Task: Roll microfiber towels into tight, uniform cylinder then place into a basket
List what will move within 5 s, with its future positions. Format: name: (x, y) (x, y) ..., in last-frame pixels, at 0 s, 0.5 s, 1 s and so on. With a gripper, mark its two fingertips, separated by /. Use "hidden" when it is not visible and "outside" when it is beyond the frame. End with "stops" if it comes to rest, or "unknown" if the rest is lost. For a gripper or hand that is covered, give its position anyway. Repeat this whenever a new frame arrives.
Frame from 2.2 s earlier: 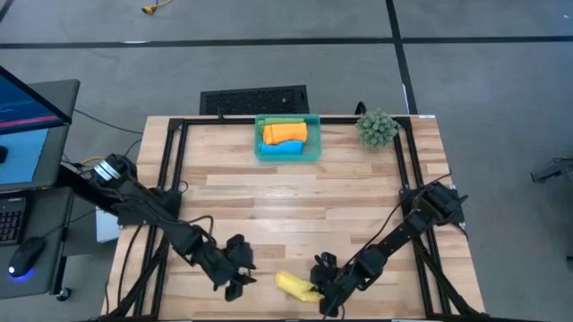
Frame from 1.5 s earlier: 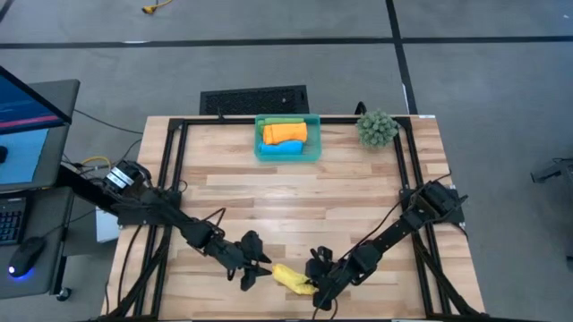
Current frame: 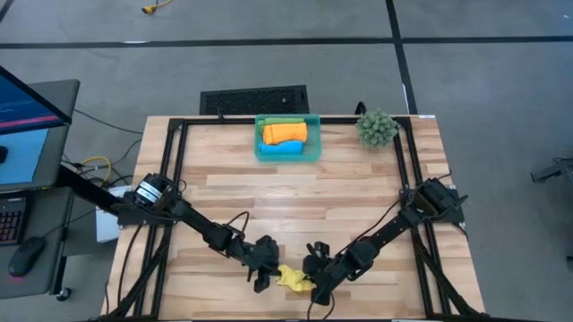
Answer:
rolled yellow towel: (295, 279) (295, 263) (292, 233) (288, 184) (283, 151) (280, 145) (279, 149) stops
robot's left gripper: (283, 271)/(283, 272) (284, 262)/(284, 262) (284, 233)/(284, 234) (281, 185)/(281, 185) (272, 142)/(273, 142) (265, 141)/(265, 141) (265, 149)/(265, 150) (264, 149)/(265, 154) (264, 145)/(266, 152) (264, 138)/(266, 145) (271, 141)/(272, 145)
robot's right gripper: (304, 275)/(304, 274) (306, 258)/(306, 257) (304, 230)/(304, 229) (299, 179)/(299, 178) (295, 141)/(295, 140) (292, 140)/(292, 139) (295, 147)/(295, 145) (297, 154)/(298, 145) (300, 155)/(301, 144) (310, 152)/(311, 143) (299, 145)/(300, 142)

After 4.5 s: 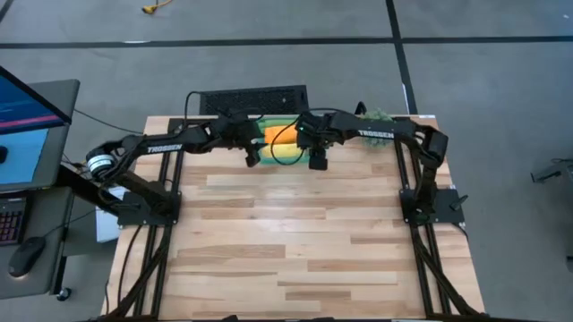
robot's left gripper: (264, 138)/(266, 145) (271, 141)/(272, 145) (270, 148)/(270, 149) (267, 151)/(268, 152) (267, 149)/(268, 150) (257, 150)/(258, 151) (242, 171)/(242, 171) (231, 187)/(231, 187) (224, 193)/(224, 193) stops
robot's right gripper: (310, 152)/(311, 143) (299, 145)/(300, 142) (293, 154)/(293, 153) (295, 155)/(295, 154) (296, 148)/(297, 146) (312, 161)/(312, 160) (322, 168)/(322, 166) (333, 169)/(334, 168) (339, 171)/(339, 170) (347, 170)/(347, 169) (354, 173)/(354, 172)

